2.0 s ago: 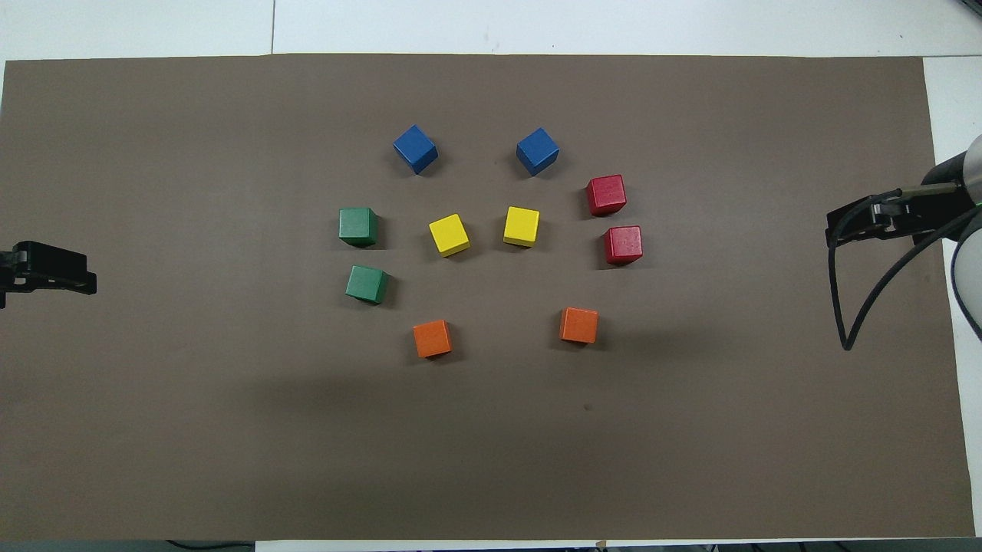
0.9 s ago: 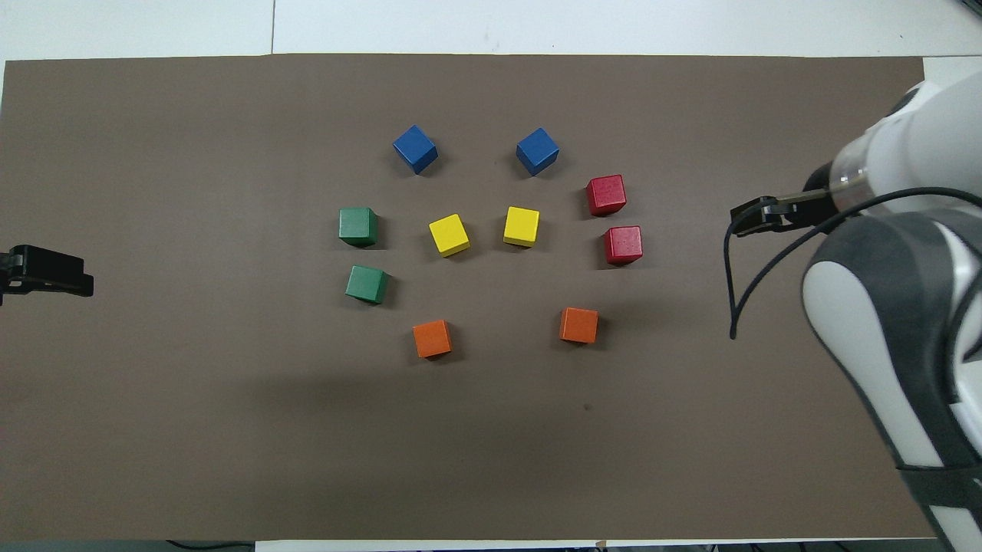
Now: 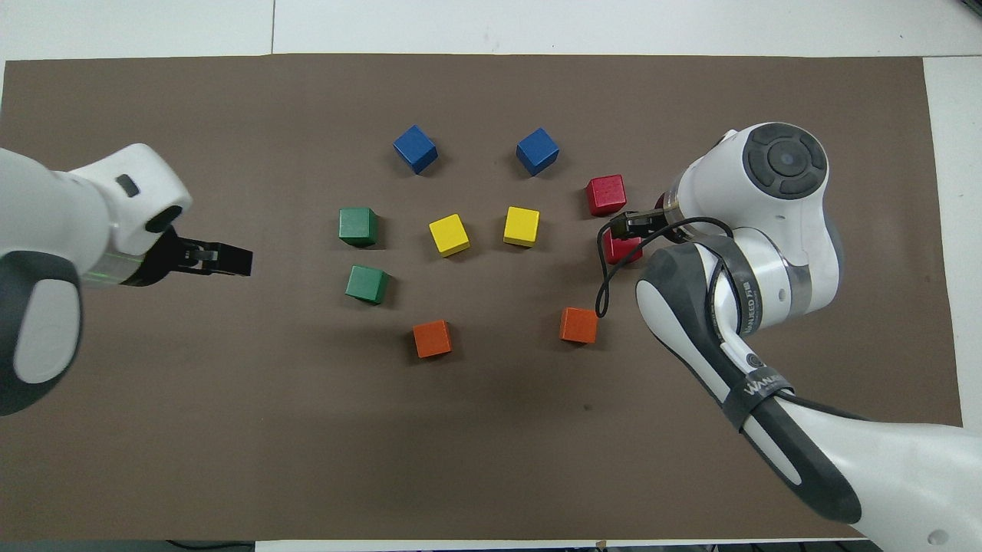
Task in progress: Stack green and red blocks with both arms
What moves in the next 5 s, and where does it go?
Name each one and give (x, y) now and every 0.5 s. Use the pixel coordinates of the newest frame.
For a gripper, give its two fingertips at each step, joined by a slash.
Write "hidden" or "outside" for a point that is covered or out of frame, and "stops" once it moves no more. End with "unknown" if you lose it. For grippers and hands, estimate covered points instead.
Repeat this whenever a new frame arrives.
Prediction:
green block: (367, 284) (367, 284) (367, 284) (367, 284) (367, 284) (366, 283) (322, 282) (207, 282) (126, 300) (137, 310) (141, 311)
red block: (623, 244) (623, 244) (623, 244) (633, 242) (819, 204) (811, 215) (779, 227) (773, 231) (770, 233) (770, 233) hidden
robot's left gripper: (239, 264)/(168, 259) (359, 277)/(303, 264) (375, 277)/(322, 262) (389, 281)/(339, 265) (387, 288)/(342, 273) (380, 289)/(351, 279) (353, 279)/(323, 271) (203, 276)/(167, 276) (133, 302)/(99, 305) (154, 309)/(122, 311) (160, 309)/(129, 311)
robot's right gripper: (684, 227)/(626, 232) (667, 233)/(612, 234) (647, 237)/(599, 238) (648, 237)/(617, 238) (835, 196)/(801, 200) (820, 214)/(788, 218) (797, 219)/(766, 223) (791, 224)/(761, 229) (805, 224)/(752, 232) (813, 179)/(749, 181) (698, 174)/(638, 178)

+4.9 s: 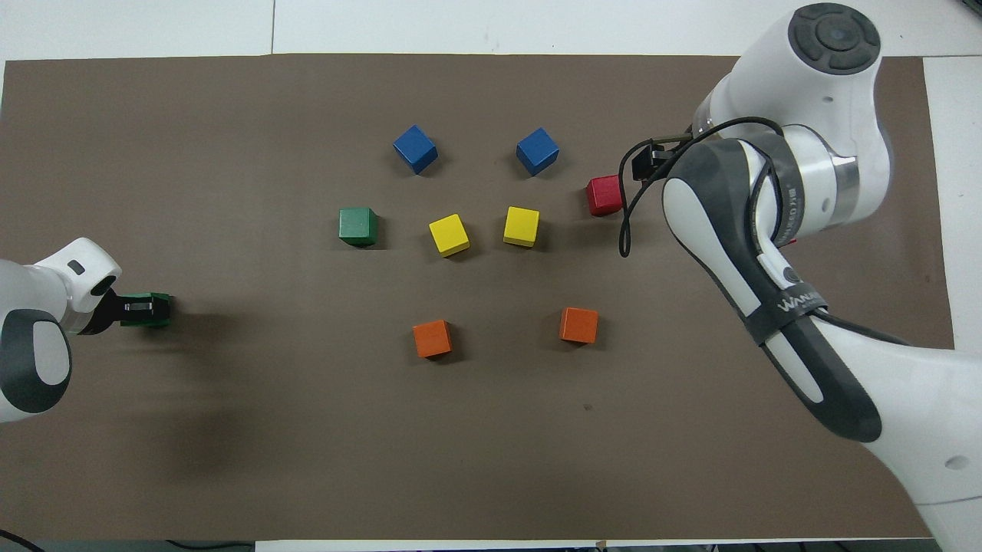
green block: (358, 227) (358, 227) (358, 227) (358, 227) (358, 227) (358, 227) (360, 227) (358, 226) (253, 217) (129, 241) (94, 270)
red block: (606, 195) (606, 195) (606, 195) (606, 195) hidden (809, 209) (795, 218) (783, 226) stops
robot's left gripper: (160, 308)/(129, 311) (156, 311)/(125, 311) (136, 279)/(76, 274) (275, 227)/(213, 226) (362, 217)/(307, 217) (381, 219)/(328, 218) (385, 228)/(337, 226) (371, 231)/(341, 230) (276, 216)/(241, 219) (111, 258)/(75, 258) (114, 285)/(81, 283)
robot's right gripper: (708, 177)/(647, 180) (669, 171)/(613, 177) (638, 172)/(584, 178) (626, 181)/(578, 184) (650, 183)/(619, 186) (805, 182)/(770, 188) (814, 203)/(781, 208) (797, 210)/(765, 215) stops

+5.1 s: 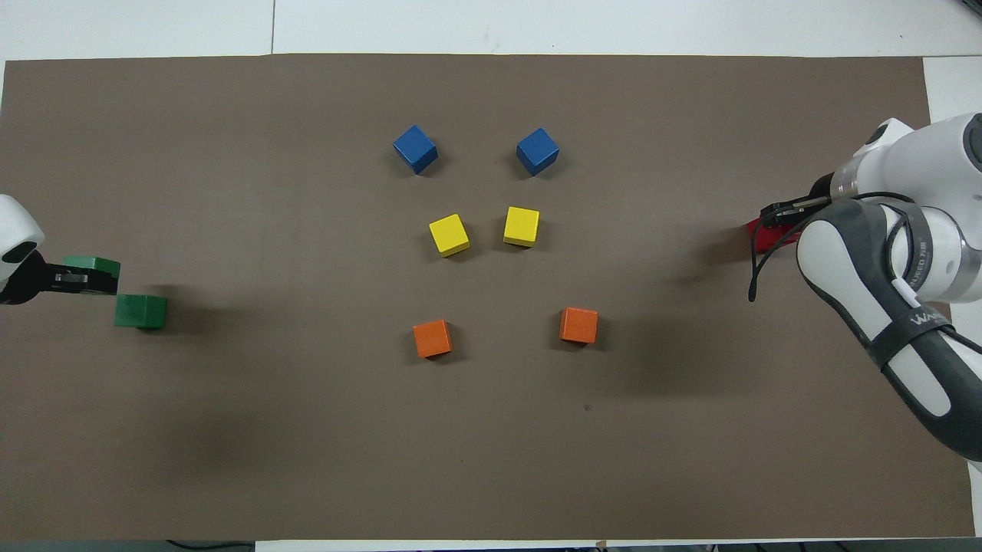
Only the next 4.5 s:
green block: (91, 276) (113, 290) (120, 296) (121, 302) stops
robot's left gripper: (122, 288)/(88, 286) (128, 294)/(95, 291) (135, 307)/(103, 303) (133, 311)/(102, 305) (134, 318)/(81, 306) (114, 310)/(58, 297) (56, 280)/outside (50, 265)/outside (66, 252)/outside (100, 258)/(20, 255)
robot's right gripper: (799, 216)/(767, 221) (817, 211)/(761, 219) (848, 191)/(780, 198) (940, 224)/(854, 232) (937, 223)/(853, 230) (937, 229)/(853, 236) stops

